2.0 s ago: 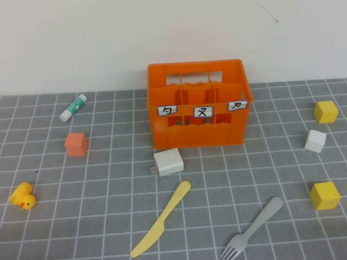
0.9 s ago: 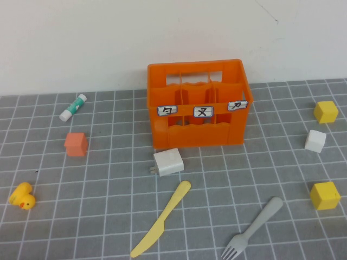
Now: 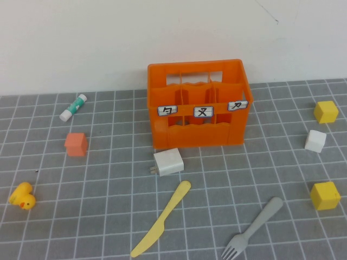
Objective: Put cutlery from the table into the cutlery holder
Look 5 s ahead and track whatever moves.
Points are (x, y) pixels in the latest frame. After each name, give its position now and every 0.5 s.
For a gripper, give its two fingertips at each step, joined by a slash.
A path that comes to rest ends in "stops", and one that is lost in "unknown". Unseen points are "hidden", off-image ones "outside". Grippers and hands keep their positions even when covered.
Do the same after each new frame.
yellow plastic knife: (160, 220) (160, 220) (160, 220) (160, 220) (160, 220) (160, 220) (160, 220) (160, 220) (157, 220) (153, 220) (150, 219)
robot's left gripper: outside outside outside (26, 216)/(26, 216) (102, 180)/(102, 180) (175, 191)/(175, 191) (169, 190)/(178, 196) (174, 195)/(189, 209) (181, 202)/(189, 208) (182, 204)/(189, 209) (180, 183)/(182, 185)

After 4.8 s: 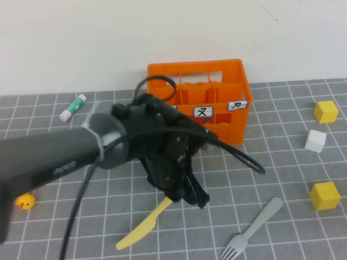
yellow plastic knife: (150, 220) (150, 217) (149, 214) (149, 213) (146, 211) (144, 209) (149, 190) (187, 107) (222, 45) (241, 38) (233, 68)
robot's left gripper: (178, 197)/(185, 203) (192, 139)/(192, 139) (178, 190)/(178, 190) (167, 190)/(182, 198) (166, 195)/(181, 203) (171, 199)/(177, 202) (166, 179)/(173, 182) (191, 107)/(198, 110) (233, 2)/(242, 4) (253, 26)/(260, 28) (238, 55)/(252, 59)

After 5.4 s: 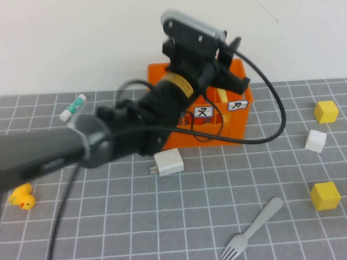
grey plastic fork: (252, 230) (252, 230) (252, 230) (251, 229) (249, 228) (247, 227) (243, 226) stops
robot's left gripper: (237, 43)/(247, 48) (192, 56)/(192, 56) (76, 172)/(76, 172) (16, 244)/(16, 244) (10, 243)/(10, 243) (7, 243)/(7, 243) (7, 242)/(7, 242) (7, 242)/(7, 242) outside outside outside
robot's right gripper: outside outside outside (302, 226)/(302, 226) (291, 218)/(291, 218) (286, 219)/(286, 219) (264, 190)/(264, 190) (228, 159)/(228, 159) (249, 171)/(249, 171) (250, 177)/(266, 174) (240, 193)/(257, 195)

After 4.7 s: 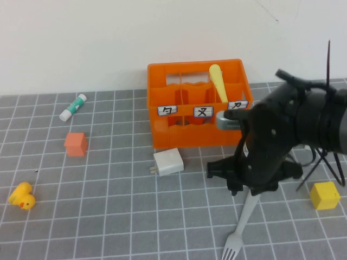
grey plastic fork: (241, 226) (242, 227) (249, 230) (257, 234) (278, 231) (276, 230) (268, 229) (253, 218) (233, 188) (192, 92) hidden
robot's right gripper: (234, 189)/(251, 190) (245, 200)/(262, 202) (235, 213)/(251, 212) (244, 217)/(257, 211) (263, 220)/(272, 209) (245, 224)/(252, 213) (239, 220)/(245, 212) (225, 203)/(231, 196) (214, 189)/(220, 183) (179, 90)/(187, 84) (155, 28)/(164, 23)

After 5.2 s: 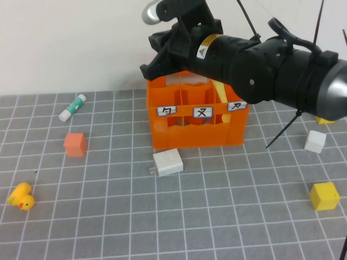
green and white glue stick: (73, 107) (78, 111) (83, 114) (87, 116) (92, 119) stops
robot's left gripper: outside outside outside outside (2, 231)/(2, 231) outside outside outside outside stops
robot's right gripper: (157, 39)/(158, 39) (159, 50)/(159, 49) (178, 66)/(178, 66) (326, 35)/(326, 35) outside outside outside stops

